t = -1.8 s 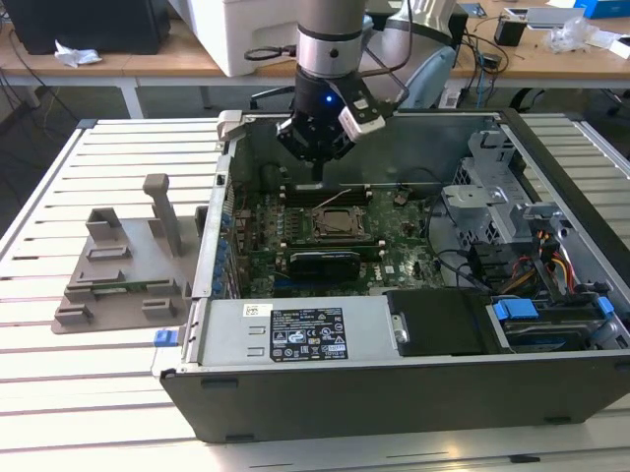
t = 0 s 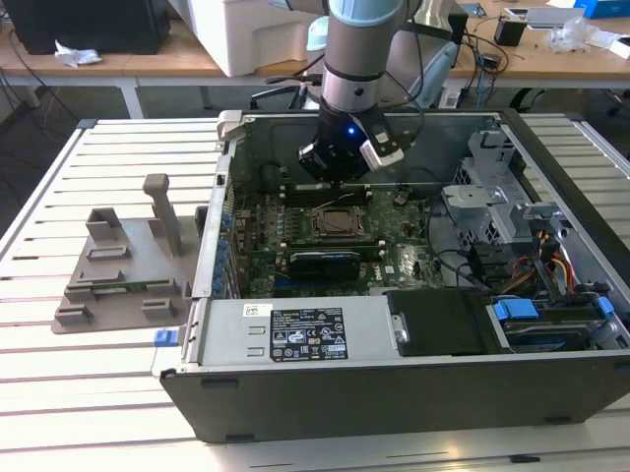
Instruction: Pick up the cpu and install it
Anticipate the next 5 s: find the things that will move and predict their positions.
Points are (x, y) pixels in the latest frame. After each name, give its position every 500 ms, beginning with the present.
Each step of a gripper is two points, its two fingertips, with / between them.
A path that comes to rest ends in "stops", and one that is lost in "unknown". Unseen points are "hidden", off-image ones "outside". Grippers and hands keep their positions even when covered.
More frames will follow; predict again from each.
gripper: (324, 204)/(323, 204) (327, 207)/(327, 207) (330, 209)/(330, 209) (332, 211)/(332, 212) (333, 213)/(332, 213) (333, 212)/(333, 212) (334, 211)/(334, 211) (335, 210)/(335, 210) (337, 220)/(337, 220) (339, 228)/(339, 228) (341, 210)/(340, 210)

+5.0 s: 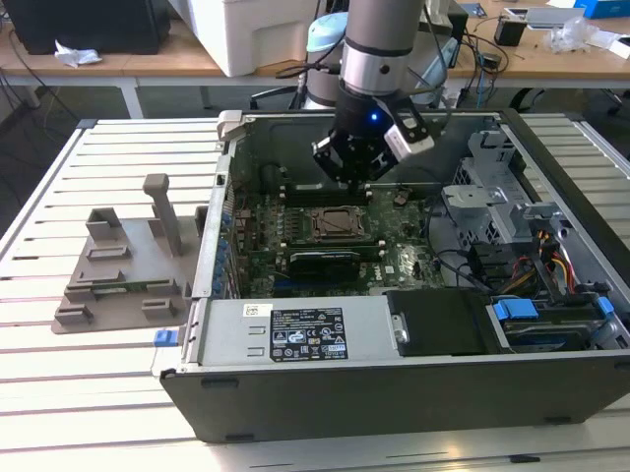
gripper: (341, 210)/(340, 210) (342, 195)/(342, 195) (342, 195)/(342, 195) (342, 195)/(342, 195) (343, 197)/(342, 197) (344, 204)/(343, 204) (345, 212)/(344, 212) (344, 221)/(344, 221) (344, 228)/(343, 228) (334, 242)/(333, 242) (328, 248)/(327, 249)

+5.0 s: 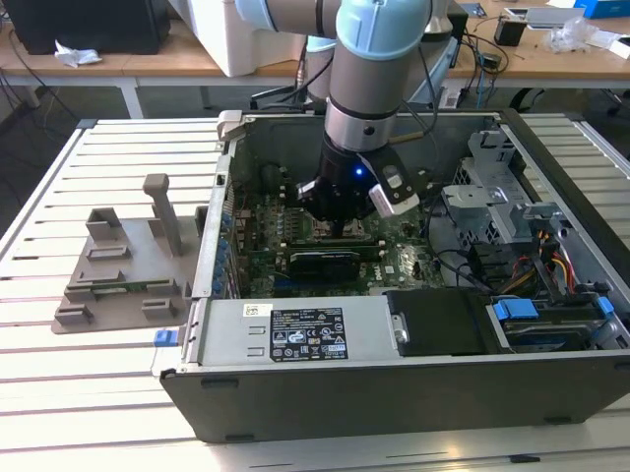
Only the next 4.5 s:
gripper: (328, 248)/(327, 249) (323, 252)/(323, 252) (310, 254)/(310, 255) (298, 254)/(298, 254) (298, 252)/(297, 252) (298, 250)/(297, 250) (302, 243)/(302, 243) (322, 237)/(321, 237) (331, 223)/(330, 223) (332, 203)/(331, 203)

